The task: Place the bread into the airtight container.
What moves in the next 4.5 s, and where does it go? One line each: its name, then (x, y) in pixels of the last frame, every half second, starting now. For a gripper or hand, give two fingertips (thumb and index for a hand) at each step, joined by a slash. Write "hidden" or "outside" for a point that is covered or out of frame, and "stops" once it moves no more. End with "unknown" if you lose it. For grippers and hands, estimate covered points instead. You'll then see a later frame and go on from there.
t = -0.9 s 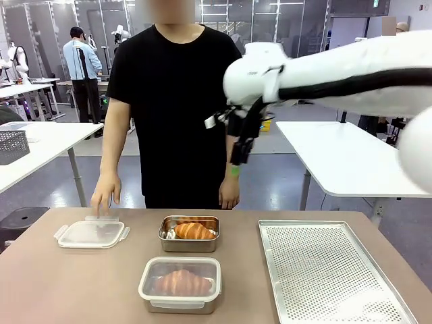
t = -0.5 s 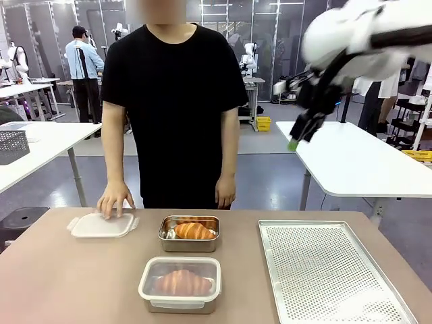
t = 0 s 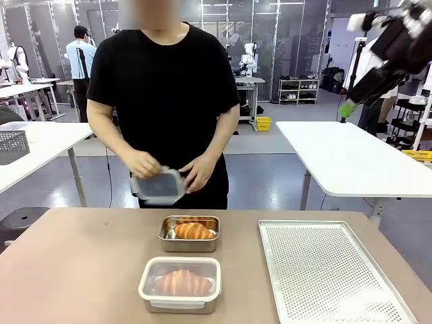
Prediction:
clear plastic lid with white rim: (158, 186) (191, 202) (190, 223) (190, 227) stops
human hand on the left: (163, 169)/(159, 174) (162, 198)/(155, 212) (161, 217)/(152, 229) (168, 219)/(160, 234) (189, 212)/(191, 238) (184, 214)/(179, 246) (169, 229)/(169, 254) (154, 204)/(141, 229) (161, 198)/(159, 203) (169, 207)/(165, 211)
human hand on the right: (180, 171)/(184, 186) (220, 200)/(225, 206) (218, 224)/(225, 231) (213, 223)/(218, 232) (191, 205)/(188, 222) (185, 219)/(179, 231) (213, 240)/(198, 253) (244, 176)/(263, 190) (252, 185)/(257, 190) (244, 208)/(249, 211)
robot's right gripper: (365, 105)/(344, 113) outside/(421, 86) outside/(422, 82) stops

